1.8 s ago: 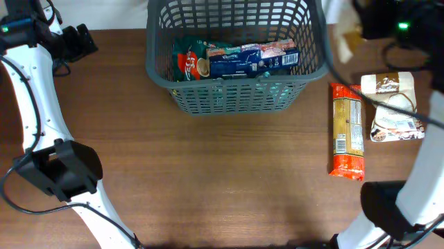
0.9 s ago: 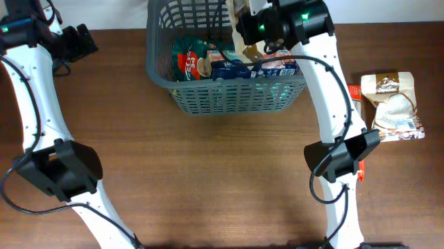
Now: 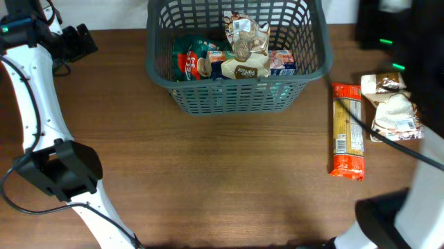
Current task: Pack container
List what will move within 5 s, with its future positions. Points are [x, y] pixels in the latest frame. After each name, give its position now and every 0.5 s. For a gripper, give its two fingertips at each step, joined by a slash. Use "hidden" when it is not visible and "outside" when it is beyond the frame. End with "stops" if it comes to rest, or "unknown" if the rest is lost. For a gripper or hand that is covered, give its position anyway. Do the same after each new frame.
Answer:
beige and brown pouch: [393, 107] [393, 107] [393, 107] [393, 107] [391, 108] [388, 111] [384, 57] [342, 18] [248, 14] [214, 30] [201, 45]
robot's right gripper: [372, 2]/outside [415, 74]/outside [380, 105]/[409, 110] [370, 107]/[396, 110] [369, 109]/[389, 111] [378, 118]/[379, 118] [411, 51]/[411, 51] outside [255, 14]/[255, 14] [217, 35]/[217, 35] [210, 54]/[217, 45]

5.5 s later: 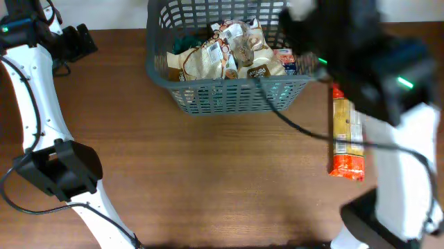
orange spaghetti packet: [348, 131] [348, 131] [348, 131] [347, 131] [345, 131] [348, 117] [385, 33] [286, 26] [234, 18] [236, 25] [238, 32]
robot's right gripper: [294, 10]/outside [384, 60]/[413, 57] [355, 124]/[385, 127] [337, 137]/[368, 139] [337, 146]/[351, 147] [343, 136]/[346, 136] [379, 35]/[383, 36] [282, 25]/[285, 21] [260, 28]/[261, 25] [254, 42]/[260, 23] outside

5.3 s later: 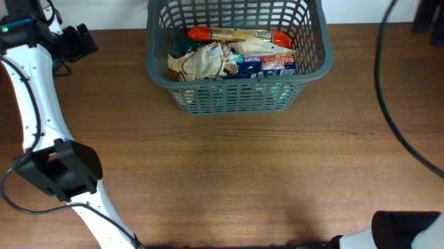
robot's left gripper: [64, 62]/[95, 45] [64, 62]/[95, 45] [64, 62]/[95, 45] [63, 62]/[95, 45] [63, 62]/[95, 45] [63, 62]/[95, 45] [63, 62]/[95, 45] [63, 62]/[95, 45] [73, 50]/[107, 35] [42, 7]/outside [19, 86]/[67, 66]
robot's right gripper: outside [410, 7]/outside [399, 41]/outside [369, 126]/[426, 123] [326, 163]/[366, 159] [322, 157]/[361, 153] stops

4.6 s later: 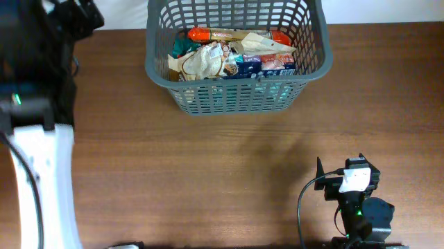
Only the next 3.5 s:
robot's left gripper: [30, 7]/outside [26, 110]/[70, 89] [56, 156]/[94, 138] [71, 159]/[107, 140] [85, 168]/[120, 150] stops

